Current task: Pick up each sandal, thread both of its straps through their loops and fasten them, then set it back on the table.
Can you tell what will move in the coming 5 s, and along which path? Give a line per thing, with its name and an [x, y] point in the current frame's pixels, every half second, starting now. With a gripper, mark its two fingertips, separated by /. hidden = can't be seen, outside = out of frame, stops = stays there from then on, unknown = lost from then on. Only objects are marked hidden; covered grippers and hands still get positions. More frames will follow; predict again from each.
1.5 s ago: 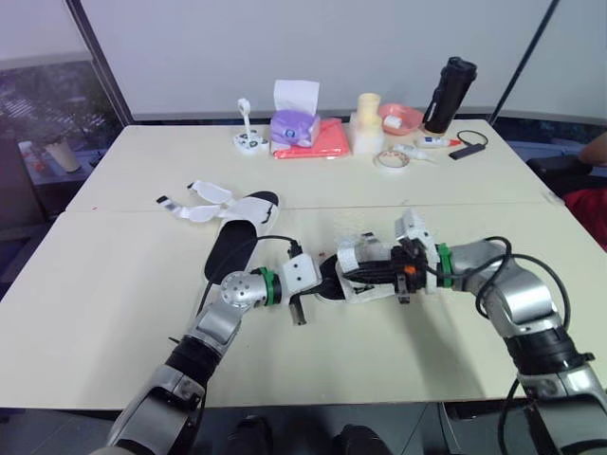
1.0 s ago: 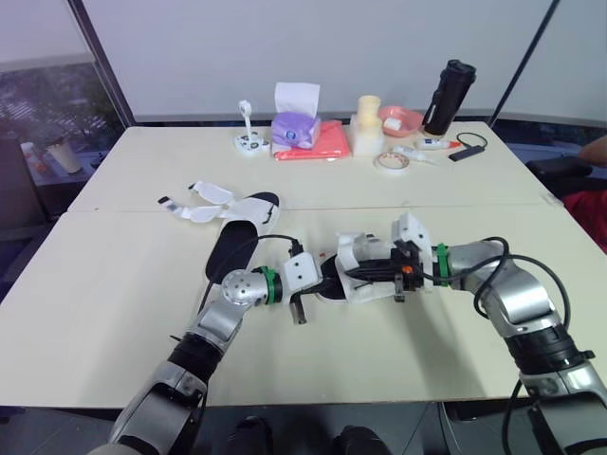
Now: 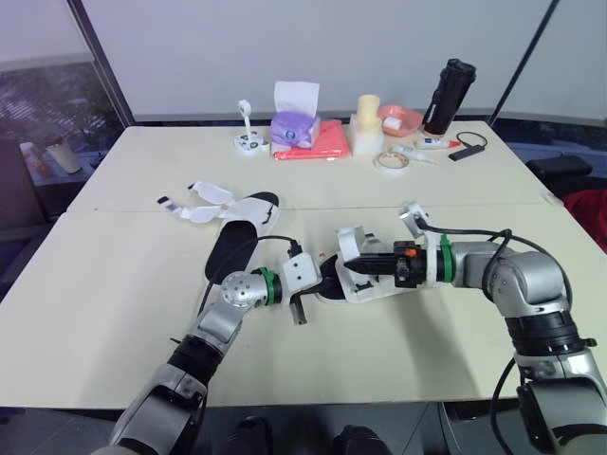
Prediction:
right gripper: [343, 264]/[346, 262] [343, 264]/[346, 261] [342, 263]/[345, 260] [344, 261]/[347, 258] [346, 260]/[349, 257] [345, 262]/[348, 259] [345, 265]/[348, 262] [348, 278]/[355, 271] [359, 295]/[376, 270] [372, 293]/[384, 269] [364, 311]/[377, 296]

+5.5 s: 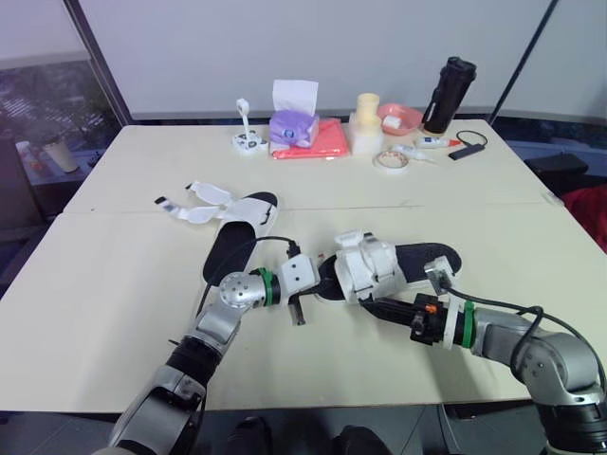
white sandal with black insole: [386, 269] [392, 280] [394, 287] [395, 288] [395, 288] [394, 288] [394, 286] [394, 283] stops
right gripper: [359, 303]/[362, 300] [373, 374]/[376, 370] [359, 311]/[362, 308] [354, 271]/[358, 267] [373, 349]/[382, 323] [354, 340]/[363, 324] [356, 304]/[360, 303] [358, 256]/[362, 256] [360, 236]/[366, 235] [339, 247]/[346, 237] [343, 238]/[346, 235]

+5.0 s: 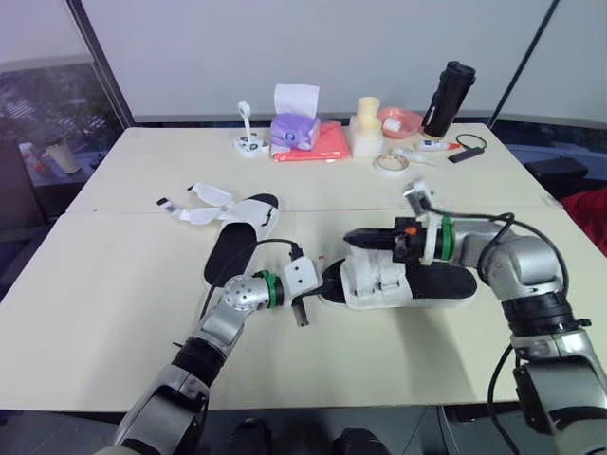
white sandal with black insole: [394, 281] [391, 275] [390, 275] [390, 274] [390, 274] [390, 273] [392, 264] [423, 232] [448, 247] [473, 262] [484, 268]
left gripper: [335, 283]/[333, 289] [334, 282]/[332, 288] [334, 282]/[332, 288] [320, 270]/[319, 275] [317, 272]/[315, 276] [317, 282]/[315, 285] [316, 287]/[315, 290] [308, 258]/[310, 263] [290, 241]/[295, 248] [271, 225]/[281, 234] [222, 193]/[237, 225]
right gripper: [343, 238]/[346, 235] [344, 236]/[349, 232] [343, 248]/[353, 233] [391, 255]/[403, 247] [397, 260]/[409, 262] [380, 261]/[389, 267] [371, 253]/[376, 257] [393, 220]/[398, 226] [404, 247]/[410, 254] [416, 274]/[421, 282] [363, 272]/[380, 252]

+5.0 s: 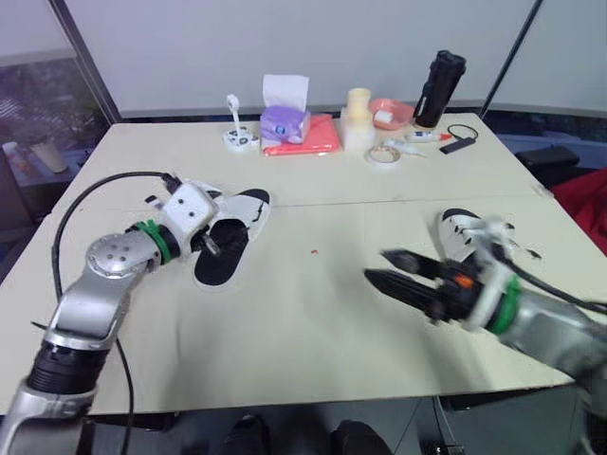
white sandal with black insole: [230, 235] [238, 231] [236, 231] [246, 242] [256, 257] [266, 288] [273, 313] stops
left gripper: [222, 193]/[237, 225] [228, 187]/[241, 215] [253, 193]/[257, 209] [273, 215]/[273, 224] [292, 239]/[289, 242] [305, 271]/[301, 274] [308, 291]/[303, 300] [271, 262]/[263, 302] [242, 223]/[266, 259] [246, 235]/[264, 255] [250, 246]/[263, 251]
right gripper: [363, 272]/[380, 252] [318, 269]/[342, 244] [317, 261]/[343, 238] [353, 261]/[375, 240] [382, 262]/[400, 243] [381, 266]/[399, 248] [378, 270]/[396, 252] [374, 269]/[391, 248] [355, 310]/[361, 282] [340, 321]/[345, 305] [324, 332]/[328, 329]

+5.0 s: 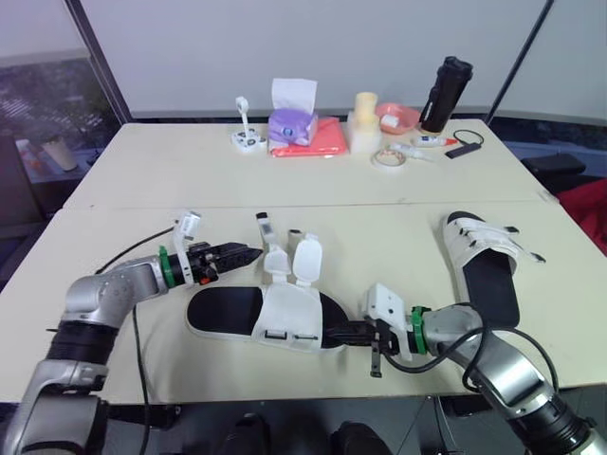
left gripper: [250, 246]/[263, 251] [285, 240]/[283, 245] [279, 226]/[276, 230] [278, 227]/[276, 231] [276, 226]/[274, 229] [273, 227]/[271, 231] [271, 225]/[269, 228] [276, 221]/[274, 225] [290, 217]/[288, 221] [285, 256]/[284, 261] [272, 235]/[269, 241]
right gripper: [324, 332]/[328, 329] [325, 313]/[329, 309] [324, 305]/[328, 302] [340, 320]/[341, 317] [325, 382]/[327, 378] [308, 358]/[310, 355] [331, 314]/[333, 311] [340, 295]/[340, 291] [328, 311]/[326, 307] [326, 305]/[324, 301] [325, 304]/[324, 301]

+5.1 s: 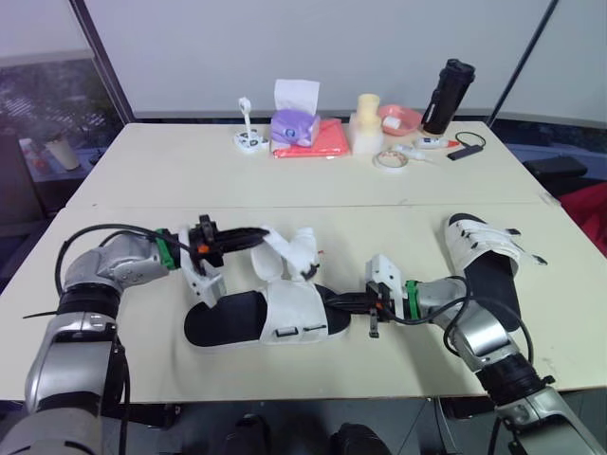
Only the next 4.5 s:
white sandal with black insole: [268, 310] [268, 316] [268, 321] [268, 328] [268, 334] [268, 334] [269, 336] stops
left gripper: [269, 231]/[267, 237] [256, 236]/[255, 253] [243, 240]/[244, 269] [236, 247]/[244, 269] [241, 260]/[256, 272] [283, 283]/[297, 294] [302, 274]/[303, 278] [299, 284]/[300, 288] [297, 297]/[298, 301] [300, 318]/[300, 321]
right gripper: [325, 304]/[323, 300] [322, 301]/[320, 297] [318, 297]/[317, 294] [314, 296]/[312, 292] [310, 296]/[308, 292] [311, 296]/[309, 292] stops

